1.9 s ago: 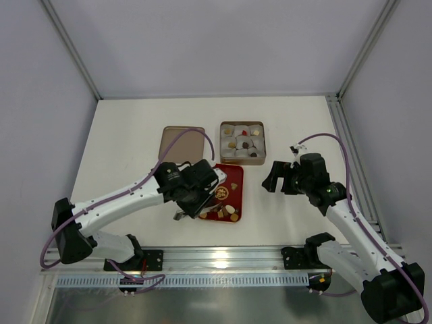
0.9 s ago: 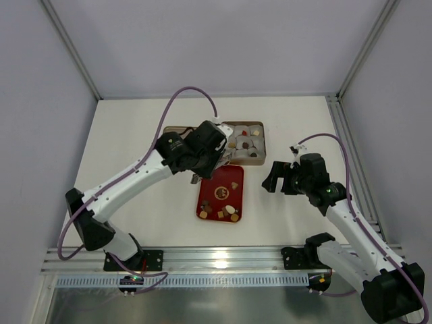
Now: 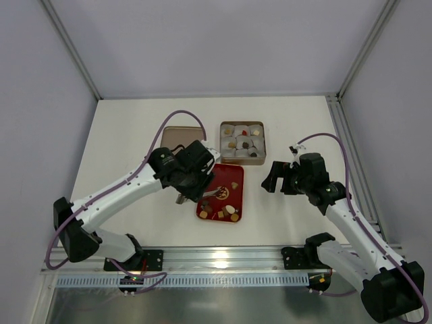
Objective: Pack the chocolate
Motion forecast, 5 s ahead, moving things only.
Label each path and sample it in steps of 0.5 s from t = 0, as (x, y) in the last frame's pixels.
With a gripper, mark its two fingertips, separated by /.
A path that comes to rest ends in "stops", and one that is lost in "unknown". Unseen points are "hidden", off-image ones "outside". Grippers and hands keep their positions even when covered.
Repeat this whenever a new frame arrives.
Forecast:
metal tongs: (200, 196) (202, 194) (201, 191) (201, 188) (209, 175) (223, 158) (240, 147) (246, 148) (246, 148) (246, 148) (243, 140)
dark brown chocolate piece: (221, 193) hidden hidden hidden hidden hidden hidden hidden hidden hidden (254, 143)
robot's left gripper: (191, 193)/(200, 199) (195, 195)/(202, 200) (196, 196)/(201, 200) (196, 192)/(200, 195) (201, 179)/(205, 182) (217, 159)/(222, 161) (235, 148)/(239, 150) (242, 150)/(246, 152) (241, 150)/(247, 153) (239, 148)/(246, 152) (235, 139)/(243, 143)
robot's right gripper: (263, 184)/(282, 185) (263, 184)/(282, 185) (263, 184)/(282, 185) (263, 184)/(282, 185) (263, 184)/(282, 185) (263, 180)/(283, 181) (267, 173)/(288, 175) stops

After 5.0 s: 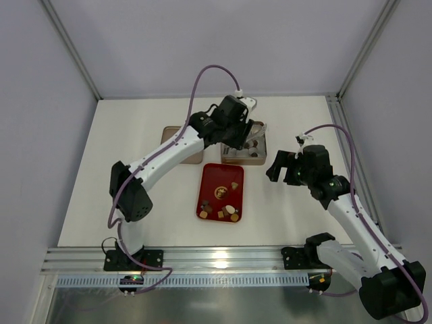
metal tongs: (246, 140) (222, 147) (182, 152) (137, 159) (124, 167) stops
robot's left gripper: (235, 140)/(244, 144) (210, 147)/(220, 151) (176, 156)/(187, 158) (126, 165)/(135, 161) (121, 178)/(135, 171) (116, 175)/(136, 165) (142, 125)/(154, 121) (155, 141)/(163, 138) (161, 144)/(163, 143) (164, 144)/(164, 144) (159, 138)/(159, 138)
robot's right gripper: (268, 172)/(289, 174) (268, 170)/(289, 172) (268, 169)/(289, 172) (264, 170)/(284, 172) (262, 171)/(282, 173) (262, 172)/(281, 175) (263, 158)/(283, 161) (257, 152)/(277, 155) (255, 152)/(274, 154) (240, 148)/(257, 151) (204, 133)/(221, 133)

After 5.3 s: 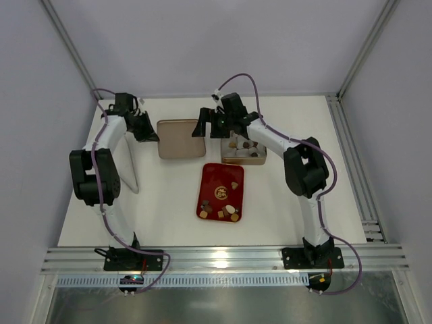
square gold tin lid: (181, 139) (180, 133) (181, 130) (184, 129) (193, 124) (206, 124) (207, 128) (210, 129) (212, 128) hidden (252, 127)
robot's left gripper: (159, 139)/(159, 139) (157, 135)/(157, 135) (159, 137)/(159, 137) (154, 137)/(160, 132) (174, 126)/(191, 131) (201, 135)/(213, 152) (205, 134)/(213, 151) (213, 138)/(213, 139) (220, 134)/(221, 135) (240, 118)/(241, 118) (251, 128)/(251, 128)
robot's right gripper: (193, 135)/(210, 136) (188, 131)/(204, 135) (186, 130)/(189, 133) (188, 132)/(189, 133) (200, 125)/(201, 126) (214, 125)/(215, 126) (216, 130)/(217, 131) (217, 128)/(219, 131) (239, 105)/(244, 119) (280, 99)/(290, 113) (278, 117)/(291, 130)

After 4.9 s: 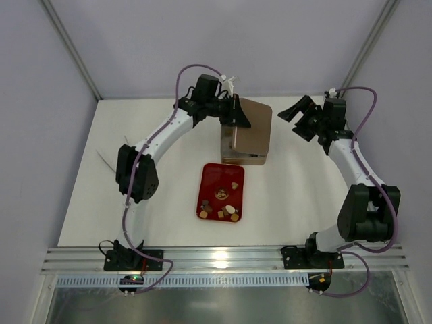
square gold tin lid: (252, 127) (252, 125) (250, 125) (247, 128) (243, 130) (236, 128) (232, 128) (232, 131) (231, 134) (227, 132) (223, 131)
gold tin box with paper cups: (243, 143) (243, 143) (243, 143) (241, 143) (235, 142) stops
robot's left gripper: (249, 125)/(250, 125) (245, 117)/(245, 117) (245, 122)/(245, 122) (240, 125)/(241, 125) (238, 129)/(238, 129) (228, 122)/(228, 122) (224, 123)/(224, 123) (224, 128)/(224, 128) (224, 131)/(224, 125) (217, 133)/(217, 126) (216, 130)/(216, 124)
robot's right gripper: (279, 115)/(292, 128) (269, 127)/(283, 139) (262, 128)/(276, 139) (257, 128)/(272, 139) (255, 129)/(269, 139) (252, 129)/(267, 139) (250, 129)/(264, 139) (249, 130)/(263, 139) (246, 129)/(261, 138) stops

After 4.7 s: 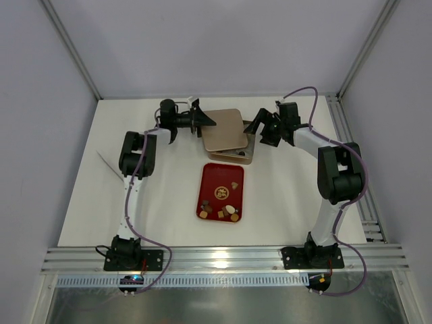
gold tin box with paper cups: (232, 141) (232, 141) (230, 141) (223, 142) stops
robot's left gripper: (216, 132)/(216, 125) (215, 133)/(215, 127) (210, 135)/(214, 131) (207, 140)/(213, 136) (207, 141)/(213, 137) (203, 138)/(210, 134) (198, 137)/(205, 133) (191, 136)/(200, 133) (191, 130)/(203, 127) (193, 133)/(204, 130) (193, 134)/(204, 131)
robot's right gripper: (245, 131)/(260, 140) (244, 132)/(259, 140) (241, 132)/(256, 140) (240, 132)/(255, 139) (238, 133)/(253, 140) (238, 133)/(253, 140) (237, 135)/(251, 141) (236, 135)/(251, 142) stops

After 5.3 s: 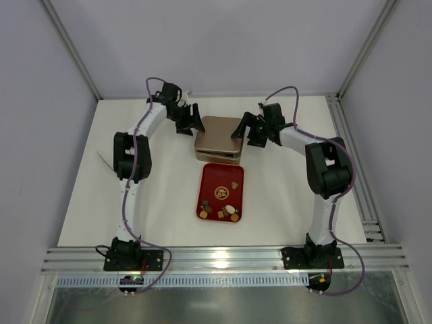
square gold tin lid: (219, 135) (221, 138) (222, 139) (222, 140) stops
robot's left gripper: (195, 135)/(205, 131) (202, 137)/(212, 135) (202, 142)/(212, 141) (201, 143)/(213, 143) (200, 144)/(213, 146) (200, 147)/(212, 148) (201, 147)/(213, 148) (201, 148)/(213, 148) (199, 143)/(214, 142) (193, 133)/(207, 130) (194, 130)/(206, 127)
robot's right gripper: (232, 136)/(247, 143) (231, 136)/(245, 143) (231, 136)/(245, 142) (232, 136)/(244, 142) (232, 138)/(245, 143) (234, 148)/(247, 153) (238, 155)/(248, 160) (242, 154)/(250, 159) (240, 137)/(250, 144) (236, 129)/(246, 136) (236, 129)/(245, 135)

